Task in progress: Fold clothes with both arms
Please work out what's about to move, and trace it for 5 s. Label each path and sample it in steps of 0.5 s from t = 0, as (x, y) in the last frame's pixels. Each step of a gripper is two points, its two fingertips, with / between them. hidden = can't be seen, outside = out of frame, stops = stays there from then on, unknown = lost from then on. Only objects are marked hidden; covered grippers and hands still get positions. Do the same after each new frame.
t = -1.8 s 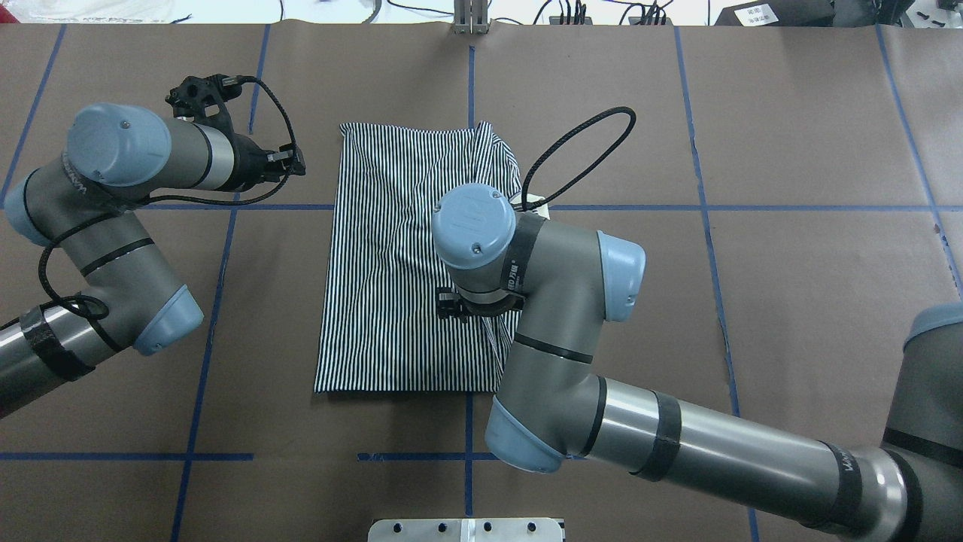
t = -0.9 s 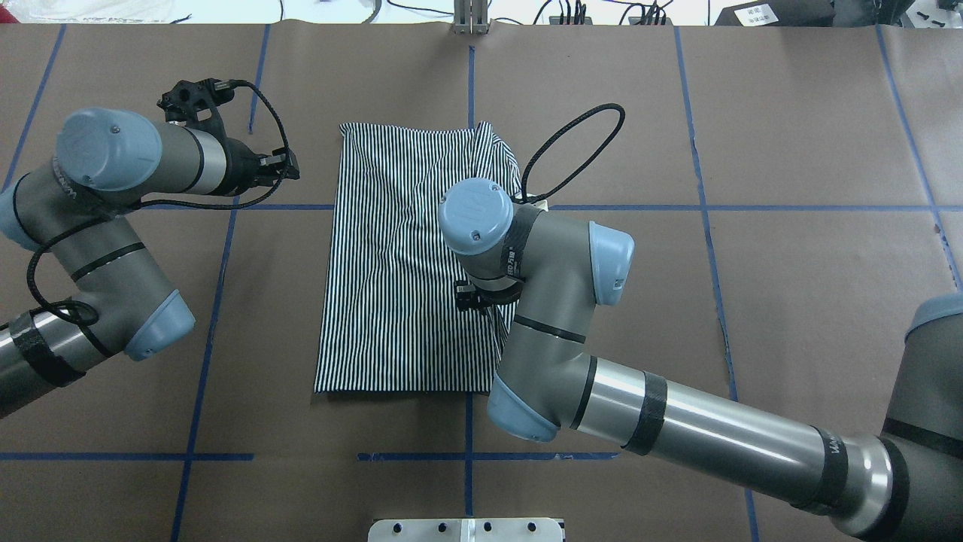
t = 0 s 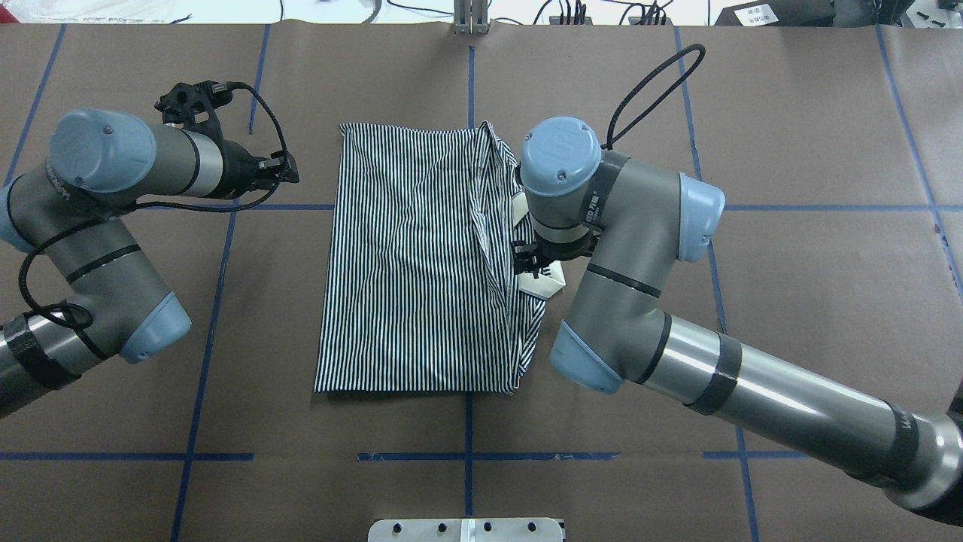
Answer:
robot's right gripper: (536, 273)/(591, 260) (465, 236)/(519, 230) (467, 243)/(519, 236) (519, 233)/(571, 222) (559, 223)/(612, 209) (496, 187)/(549, 179) (473, 171)/(524, 167) (485, 173)/(534, 169) (513, 155)/(563, 149) (503, 180)/(558, 183) (491, 279)/(537, 302)

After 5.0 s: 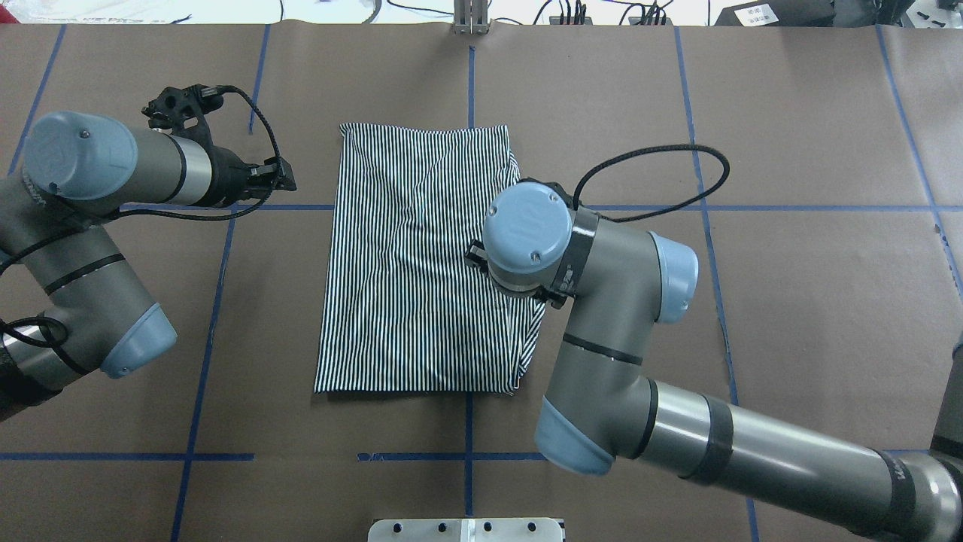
robot's right gripper: (491, 272)/(539, 294) (492, 326)/(527, 354) (498, 340)/(532, 368) (501, 355)/(533, 380) (507, 372)/(516, 379) (506, 384)/(507, 384) (514, 363)/(514, 364) (524, 349)/(524, 349) (514, 349)/(534, 365) (507, 357)/(533, 378) (509, 358)/(531, 376)

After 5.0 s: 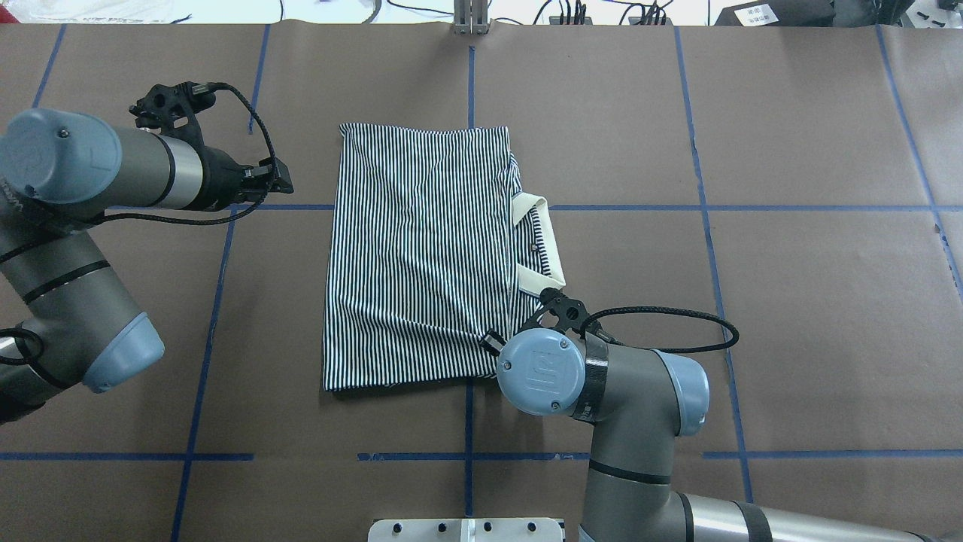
striped shirt with white collar: (432, 257) (432, 257) (432, 257) (434, 258) (436, 262) (436, 262) (437, 264) (438, 265) (455, 318) (462, 302) (462, 291)
robot's left gripper: (263, 194)/(290, 186) (263, 194)/(291, 186) (268, 199)/(295, 190) (303, 273)/(331, 258) (322, 369)/(351, 351) (330, 399)/(356, 384) (337, 403)/(351, 396) (348, 397)/(349, 397) (351, 414)/(353, 413) (357, 362)/(359, 361) (358, 316)/(360, 315)
robot's right gripper: (508, 358)/(531, 376) (516, 364)/(519, 367) (516, 359)/(518, 360) (520, 361)/(521, 363) (523, 364)/(524, 365) (522, 364)/(524, 366) (522, 365)/(524, 366) (524, 367)/(525, 369) (554, 410)/(556, 412) (551, 320)/(553, 322) (519, 240)/(521, 242)

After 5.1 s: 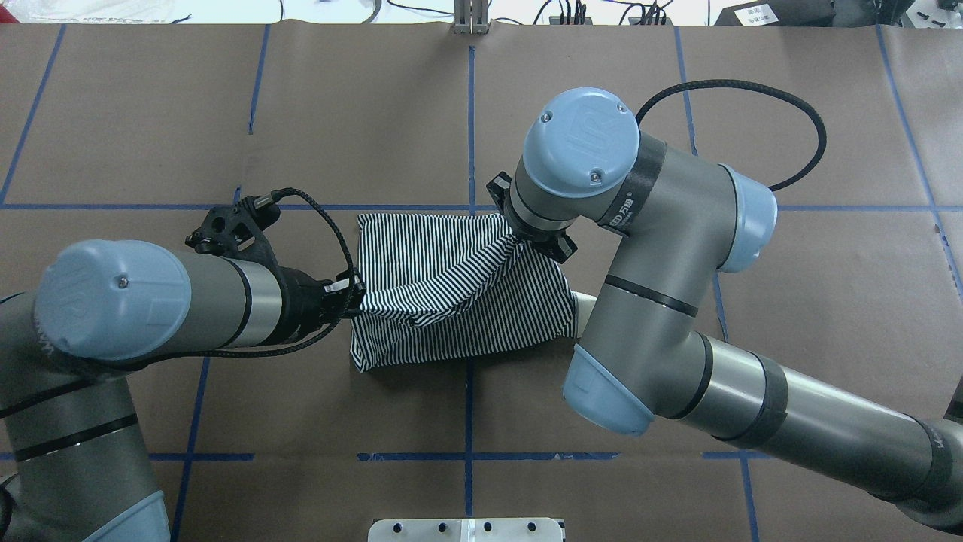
striped shirt with white collar: (462, 289) (459, 281) (458, 274) (458, 266) stops
robot's left gripper: (355, 307)/(356, 306) (351, 241)/(353, 240) (340, 166)/(348, 162) (310, 141)/(351, 123) (252, 149)/(279, 145) (39, 110)/(75, 119) outside outside outside outside outside
robot's right gripper: (520, 233)/(522, 235) (515, 208)/(516, 209) (515, 153)/(526, 163) (528, 115)/(568, 149) (645, 128)/(696, 152) (845, 115)/(903, 124) outside outside outside outside outside

